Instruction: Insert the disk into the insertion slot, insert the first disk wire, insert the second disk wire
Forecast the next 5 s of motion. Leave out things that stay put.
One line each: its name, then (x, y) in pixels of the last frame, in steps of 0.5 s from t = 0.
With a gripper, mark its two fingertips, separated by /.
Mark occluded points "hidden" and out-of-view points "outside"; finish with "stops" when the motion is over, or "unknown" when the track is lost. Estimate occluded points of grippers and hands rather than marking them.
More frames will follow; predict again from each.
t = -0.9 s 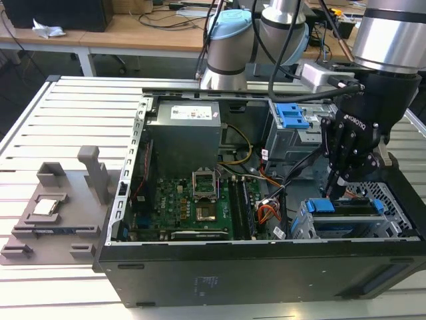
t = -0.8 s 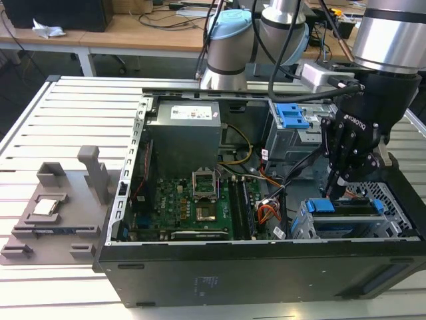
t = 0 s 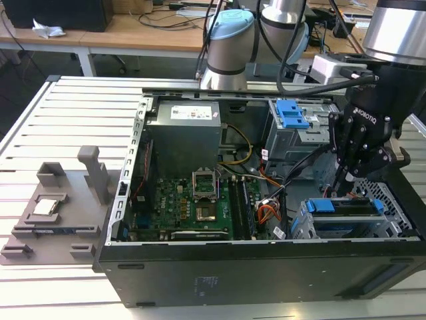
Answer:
gripper: (342, 185)/(344, 187) (344, 188)/(346, 190) (343, 187)/(345, 189) (343, 188)/(345, 190) (347, 191)/(349, 194) (348, 191)/(350, 194) (349, 192)/(351, 195) (350, 193)/(352, 196) (351, 195)/(352, 198) (350, 197)/(352, 200) (349, 195)/(353, 202)

